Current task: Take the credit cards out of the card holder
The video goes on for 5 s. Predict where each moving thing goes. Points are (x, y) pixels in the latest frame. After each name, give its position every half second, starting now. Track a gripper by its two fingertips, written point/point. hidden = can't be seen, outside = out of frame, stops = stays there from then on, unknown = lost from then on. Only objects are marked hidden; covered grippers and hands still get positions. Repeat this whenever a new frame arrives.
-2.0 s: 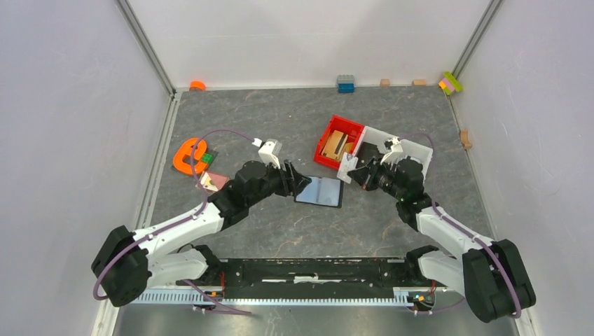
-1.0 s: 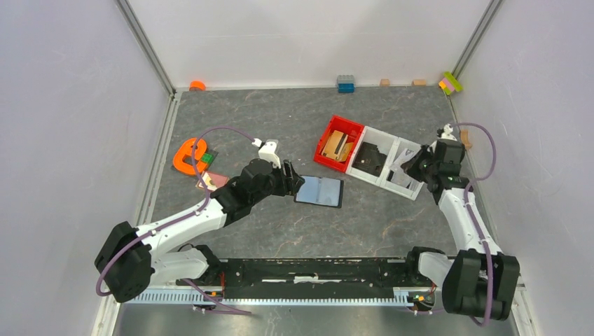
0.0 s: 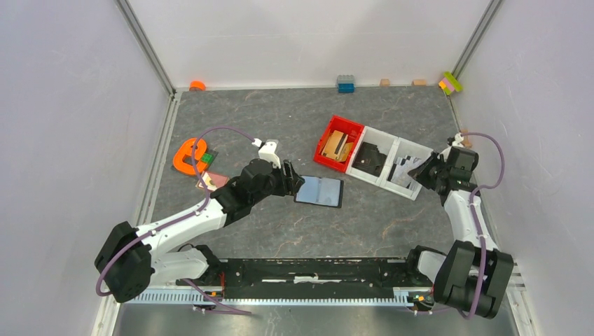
robot's left gripper: (290, 178)/(303, 179) (290, 178)/(303, 180) (289, 179)/(303, 180) (286, 181)/(301, 182) (288, 182)/(298, 183) (288, 181)/(288, 181) (289, 173)/(289, 173) (293, 176)/(293, 176) (290, 181)/(292, 181) (288, 184)/(298, 186) (297, 188)/(297, 188)
robot's right gripper: (411, 173)/(411, 173) (403, 172)/(406, 175) (404, 159)/(422, 168) (366, 162)/(384, 161) (348, 172)/(364, 168) (339, 176)/(355, 171) (338, 173)/(356, 166) (332, 189)/(349, 186) (332, 186)/(350, 190) (328, 190)/(346, 193) (326, 191)/(344, 192)

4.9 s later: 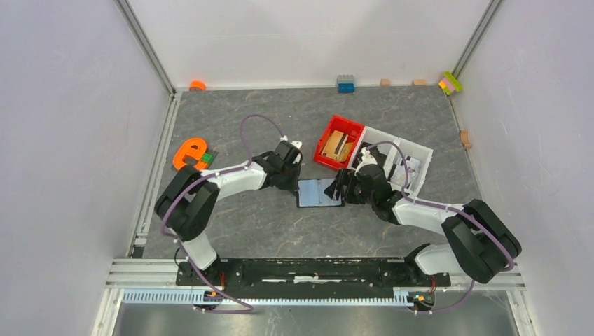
robot's left gripper: (297, 188)/(297, 188) (300, 179)/(300, 179) (302, 183)/(302, 183) (306, 183)/(306, 183) (301, 178)/(301, 178) (306, 180)/(306, 180) (302, 181)/(302, 181) (287, 179)/(299, 180) (288, 185)/(306, 186) (289, 181)/(306, 181) (294, 187)/(309, 186)
robot's right gripper: (326, 191)/(344, 193) (323, 185)/(341, 183) (320, 194)/(326, 192) (323, 193)/(323, 193) (321, 187)/(340, 181) (323, 193)/(343, 188) (317, 194)/(330, 189) (309, 201)/(314, 197) (304, 203)/(308, 199) (310, 198)/(312, 196) (310, 197)/(313, 195)

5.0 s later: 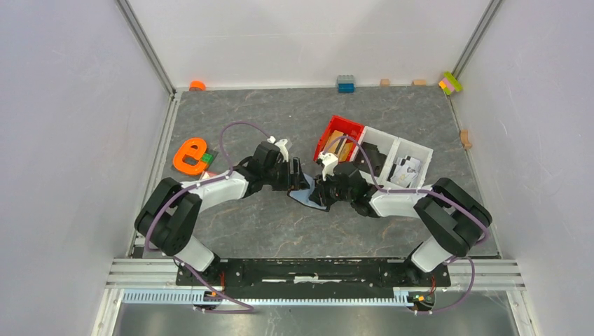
black card holder with blue sleeves: (310, 192) (315, 192) (315, 185) (312, 173) (315, 173) (317, 173) (317, 175) (316, 176) (317, 176) (320, 177) (325, 180)
robot's left gripper: (294, 187)/(308, 186) (299, 189)/(304, 189) (306, 187)/(306, 187) (299, 176)/(299, 176) (296, 175)/(296, 175) (299, 178)/(299, 178) (299, 178)/(299, 178) (298, 178)/(298, 178) (300, 179)/(300, 179) (300, 181)/(300, 181) (308, 187)/(308, 187)
robot's right gripper: (310, 197)/(313, 195) (319, 186)/(322, 184) (323, 183)/(334, 178) (333, 179)/(351, 171) (341, 177)/(360, 171) (337, 183)/(351, 173) (334, 190)/(344, 176) (330, 199)/(337, 182) (333, 202)/(338, 184) (334, 193)/(337, 187) (334, 192)/(335, 189)

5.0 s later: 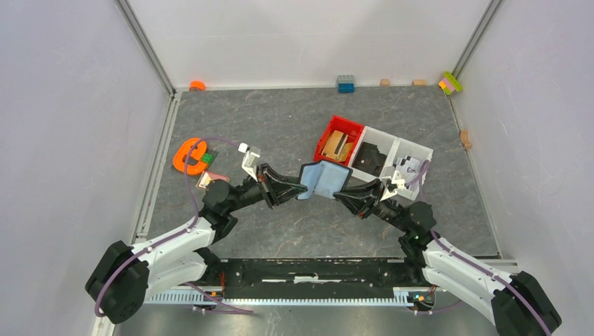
robot's left gripper: (307, 187)/(307, 187) (316, 191)/(316, 191) (317, 191)/(317, 191) (317, 186)/(317, 187) (300, 177)/(315, 186) (301, 179)/(317, 189) (309, 181)/(317, 186) (312, 183)/(314, 184) (311, 182)/(312, 183) (308, 180)/(309, 181) (303, 177)/(312, 182)
robot's right gripper: (334, 192)/(335, 189) (333, 193)/(335, 189) (333, 193)/(334, 190) (332, 191)/(333, 190) (331, 191)/(332, 190) (327, 192)/(327, 191) (324, 194)/(324, 193) (323, 193)/(326, 189) (327, 188)/(331, 182) (327, 187)/(330, 183) (326, 188)/(326, 188)

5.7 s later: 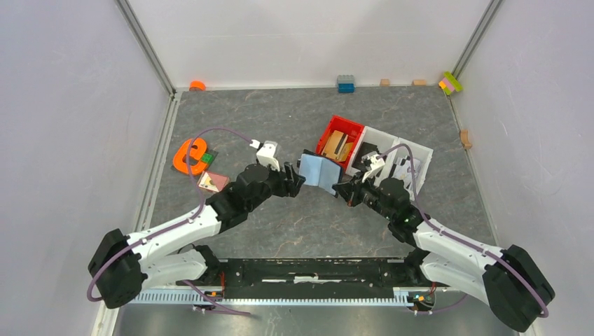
black card holder with blue sleeves: (319, 173) (313, 181) (310, 185) (310, 186) (312, 180) (311, 177) (307, 177) (305, 181) (308, 190) (311, 199) (312, 201)
robot's left gripper: (287, 174)/(304, 177) (303, 181)/(318, 189) (304, 182)/(320, 189) (303, 181)/(311, 183) (281, 173)/(293, 175) (291, 174)/(310, 182) (292, 176)/(313, 185) (303, 178)/(319, 189) (295, 173)/(315, 181) (288, 172)/(310, 180) (297, 179)/(310, 183)
robot's right gripper: (335, 184)/(335, 184) (326, 192)/(326, 192) (318, 196)/(318, 196) (317, 195)/(317, 195) (326, 189)/(326, 189) (324, 188)/(324, 188) (320, 189)/(320, 189) (316, 195)/(316, 195) (318, 190)/(318, 190) (320, 190)/(320, 190) (328, 191)/(328, 191)

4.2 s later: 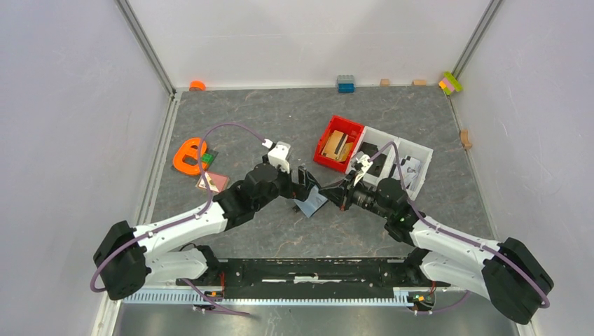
robot's left gripper: (290, 173)/(313, 181) (288, 173)/(310, 180) (304, 187)/(307, 188) (303, 193)/(303, 193) (303, 196)/(303, 196) (294, 196)/(294, 196) (303, 199)/(303, 199) stops
robot's right gripper: (319, 190)/(319, 190) (324, 190)/(324, 190) (327, 190)/(327, 190) (324, 191)/(324, 191) (324, 195)/(324, 195) (324, 194)/(324, 194) (321, 196)/(322, 196) (316, 202)/(322, 199) (317, 203)/(324, 200) (321, 200)/(323, 199) (315, 199)/(316, 198)

